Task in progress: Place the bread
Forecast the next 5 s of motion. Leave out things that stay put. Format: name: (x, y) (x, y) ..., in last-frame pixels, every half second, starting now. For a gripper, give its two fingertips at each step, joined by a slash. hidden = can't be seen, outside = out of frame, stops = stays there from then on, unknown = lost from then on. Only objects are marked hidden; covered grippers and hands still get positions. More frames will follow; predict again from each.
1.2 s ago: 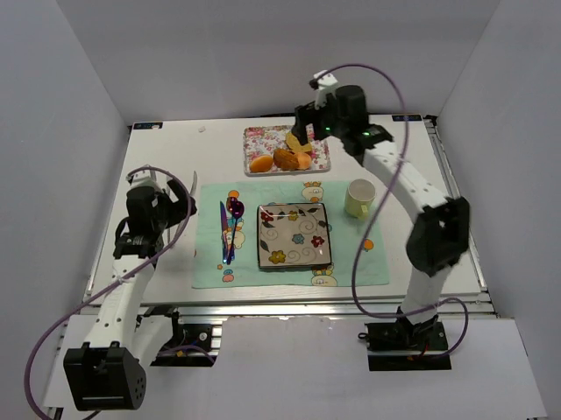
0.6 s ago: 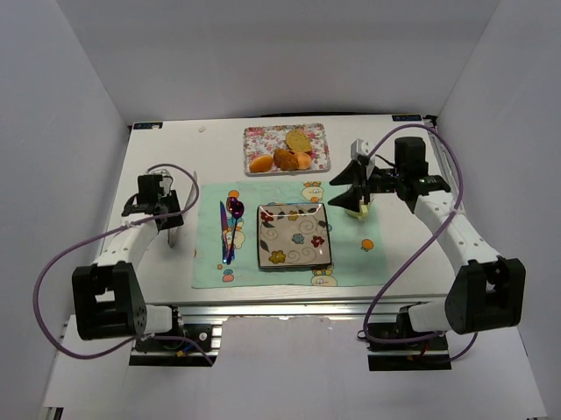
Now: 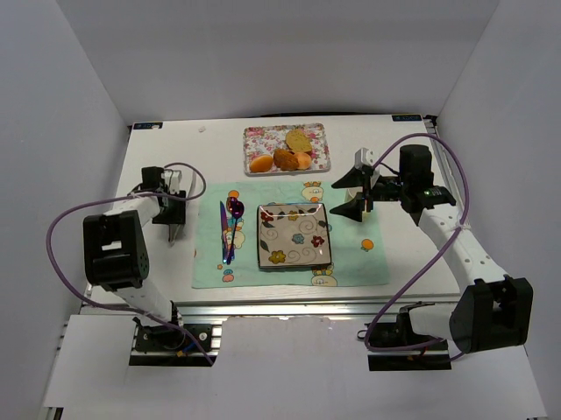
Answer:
slice of bread: (298, 142) (298, 142) (298, 142) (298, 142) (298, 142) (298, 142) (298, 141) (299, 135) (300, 116) (295, 213) (291, 227)
metal tongs: (178, 207) (191, 185) (239, 141) (265, 138) (269, 144) (270, 147) (272, 149) (271, 148) (265, 140) (254, 223) (248, 231)
robot's left gripper: (169, 222)/(182, 222) (181, 215)/(181, 215) (243, 154)/(247, 153) (263, 149)/(268, 146) (265, 155)/(271, 153) (264, 158)/(270, 155) (266, 158)/(273, 156) (270, 161)/(273, 159) (269, 139)/(272, 137) (250, 221)/(254, 219) (243, 244)/(248, 243)
robot's right gripper: (329, 210)/(331, 186) (332, 207)/(336, 184) (336, 202)/(340, 178) (340, 203)/(345, 180) (340, 204)/(346, 180) (341, 206)/(346, 182) (341, 205)/(347, 182) (341, 204)/(347, 180) (343, 204)/(348, 179) (345, 203)/(352, 178) (346, 201)/(352, 176)

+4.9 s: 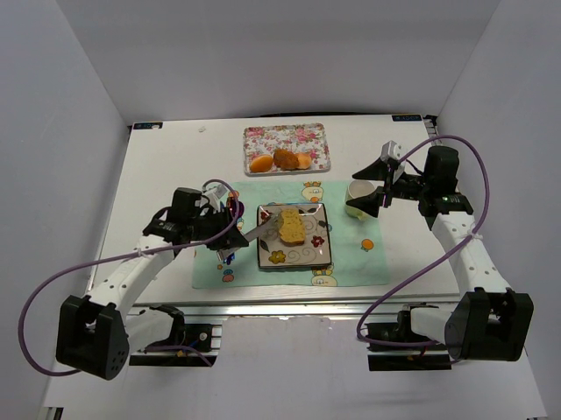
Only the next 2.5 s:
metal tongs: (249, 235) (246, 220) (181, 204) (165, 219) (163, 218) (160, 217)
robot's left gripper: (242, 245)/(248, 244) (240, 228)/(245, 228) (178, 212)/(179, 212) (166, 226)/(167, 226) (149, 230)/(175, 226) unknown
robot's right gripper: (346, 201)/(352, 176) (346, 201)/(352, 176) (346, 200)/(351, 175) (344, 203)/(351, 178) (349, 186)/(366, 168) unknown

